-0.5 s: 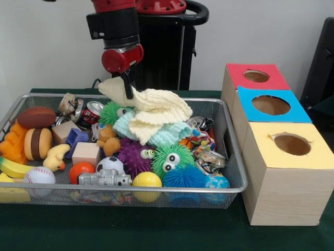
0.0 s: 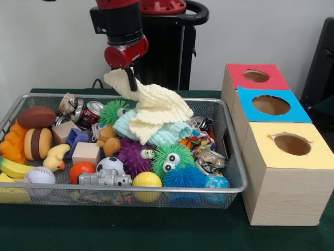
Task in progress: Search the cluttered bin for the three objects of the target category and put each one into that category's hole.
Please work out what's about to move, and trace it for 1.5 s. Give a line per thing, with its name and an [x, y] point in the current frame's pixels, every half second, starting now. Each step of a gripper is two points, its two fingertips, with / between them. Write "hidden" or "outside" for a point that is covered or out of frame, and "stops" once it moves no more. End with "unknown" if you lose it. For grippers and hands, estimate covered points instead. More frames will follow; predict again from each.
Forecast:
cream knitted cloth: [151, 105] [157, 104] [169, 105] [177, 107]
gripper: [138, 89]/[138, 89] [157, 84]/[157, 84] [186, 82]/[186, 82] [214, 91]/[214, 91]

